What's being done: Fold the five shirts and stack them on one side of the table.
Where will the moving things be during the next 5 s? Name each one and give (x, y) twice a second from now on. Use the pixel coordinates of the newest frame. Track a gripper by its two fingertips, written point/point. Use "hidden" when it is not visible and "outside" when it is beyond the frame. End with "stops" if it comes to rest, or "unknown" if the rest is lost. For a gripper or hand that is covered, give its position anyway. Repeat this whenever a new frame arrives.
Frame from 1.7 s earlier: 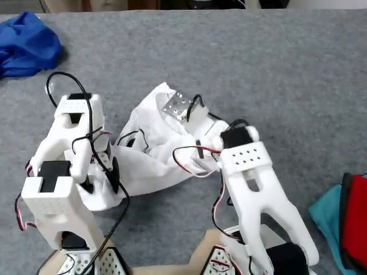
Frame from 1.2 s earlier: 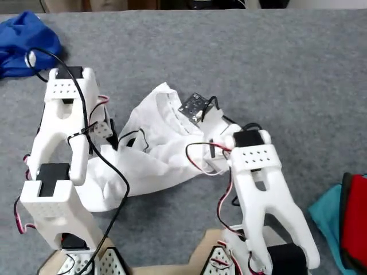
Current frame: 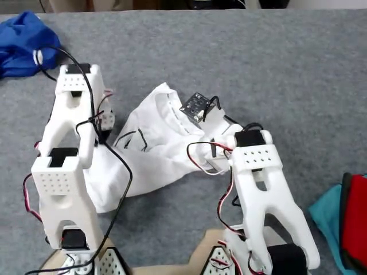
white T-shirt with cartoon print: (150, 154) (144, 137) (133, 107) (158, 89) (182, 113) (176, 121) (168, 125) (162, 121) (162, 114) (163, 105) (162, 106)
left gripper: (95, 146)/(100, 145) (89, 105)/(95, 104) (77, 69)/(83, 66) (33, 48)/(40, 45) (9, 70)/(17, 66) (36, 73)/(44, 71) (63, 68)/(70, 66) (76, 57)/(83, 55) (80, 52)/(88, 50) (80, 45)/(87, 43) (79, 44)/(86, 41)
right gripper: (213, 157)/(217, 152) (214, 136)/(218, 130) (219, 63)/(224, 57) (268, 15)/(281, 7) (315, 27)/(331, 13) (280, 18)/(292, 8) (243, 20)/(251, 14) (218, 28)/(225, 23) (211, 20)/(218, 16) (210, 8)/(217, 5) (217, 20)/(224, 16)

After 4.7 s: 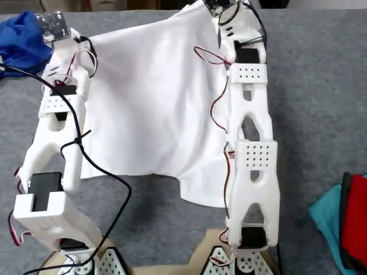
white T-shirt with cartoon print: (162, 103) (162, 108) (165, 126) (167, 132) (169, 137) (170, 143) (170, 146) stops
left gripper: (78, 40)/(85, 38) (80, 46)/(87, 44) (89, 92)/(95, 89) (92, 117)/(98, 115) (95, 143)/(102, 142) (92, 155)/(100, 153) (90, 168)/(97, 167) (90, 170)/(97, 169) (89, 167)/(97, 167) (85, 158)/(96, 157) (83, 155)/(105, 153)
right gripper: (210, 8)/(217, 5) (222, 27)/(229, 24) (225, 57)/(232, 54) (232, 77)/(239, 74) (240, 96)/(247, 93) (240, 154)/(246, 150) (243, 173)/(249, 170) (242, 179)/(248, 176) (242, 180)/(249, 175) (237, 178)/(249, 169) (213, 176)/(229, 164)

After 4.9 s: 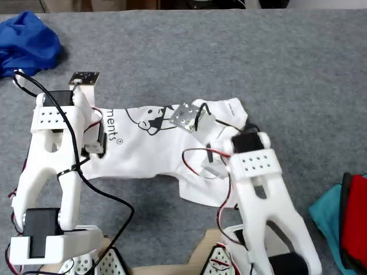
left gripper: (83, 157)/(102, 156) (84, 146)/(118, 141) (85, 144)/(116, 139) (87, 146)/(102, 144) (87, 144)/(95, 143) (86, 143)/(93, 142) (86, 143)/(93, 142) (86, 143)/(93, 142) (86, 143)/(93, 142) (88, 141)/(96, 140) (90, 139)/(101, 137)
right gripper: (217, 175)/(233, 164) (200, 178)/(216, 164) (196, 182)/(209, 167) (198, 187)/(210, 172) (203, 178)/(213, 163) (210, 168)/(220, 154) (213, 168)/(220, 157) (216, 157)/(223, 147) (220, 146)/(226, 138) (228, 131)/(234, 125) (244, 118)/(250, 114)

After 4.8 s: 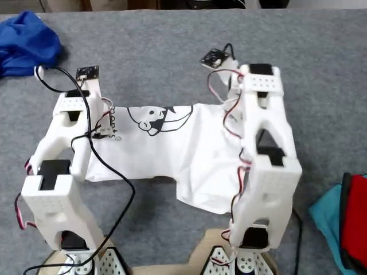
left gripper: (90, 139)/(101, 137) (89, 139)/(100, 137) (81, 126)/(93, 124) (83, 131)/(94, 129) (82, 128)/(92, 126) (79, 121)/(88, 119) (76, 113)/(84, 111) (73, 120)/(81, 119) (69, 138)/(77, 136) (66, 155)/(74, 153) (65, 160)/(73, 158)
right gripper: (236, 119)/(243, 115) (256, 117)/(262, 113) (253, 101)/(263, 95) (228, 111)/(237, 106) (218, 116)/(227, 110) (218, 118)/(226, 111) (218, 119)/(226, 112) (214, 135)/(222, 127) (208, 161)/(215, 152) (202, 187)/(208, 177) (199, 195)/(205, 183)

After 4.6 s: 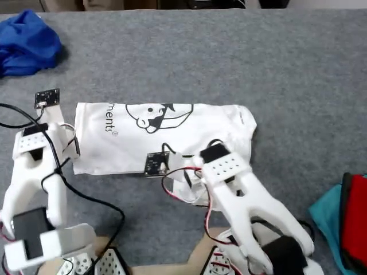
white T-shirt with cartoon print: (171, 146) (171, 146) (171, 146) (171, 146) (171, 146) (168, 152) (167, 150) (165, 147) (163, 144) (162, 141) (162, 141)
right gripper: (201, 192)/(206, 182) (198, 196)/(205, 183) (196, 200)/(204, 184) (198, 206)/(205, 189) (198, 202)/(202, 191) (196, 196)/(199, 189) (195, 179)/(198, 172) (197, 167)/(200, 160) (198, 156)/(201, 149) (196, 142)/(198, 135) (196, 137)/(198, 129)

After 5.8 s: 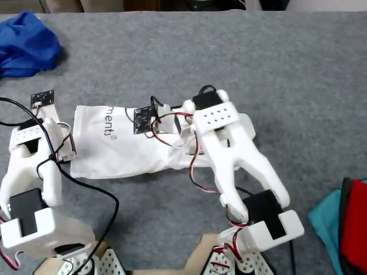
white T-shirt with cartoon print: (162, 141) (162, 141) (162, 141) (162, 141) (162, 141) (158, 141) (153, 141) (157, 140) (162, 138) (169, 138) (179, 137)
left gripper: (61, 163)/(69, 162) (61, 163)/(69, 162) (63, 163)/(72, 160) (59, 153)/(81, 145) (60, 150)/(89, 139) (67, 151)/(87, 144) (78, 145)/(86, 144) (99, 139)/(106, 139) (119, 133)/(126, 134) (148, 132)/(154, 133) (182, 134)/(188, 136)
right gripper: (198, 144)/(201, 127) (189, 139)/(192, 121) (185, 128)/(188, 112) (193, 125)/(196, 112) (198, 124)/(201, 112) (199, 124)/(202, 112) (214, 130)/(217, 118) (248, 144)/(252, 134) (282, 159)/(288, 150) (298, 170)/(304, 162) (302, 177)/(308, 171)

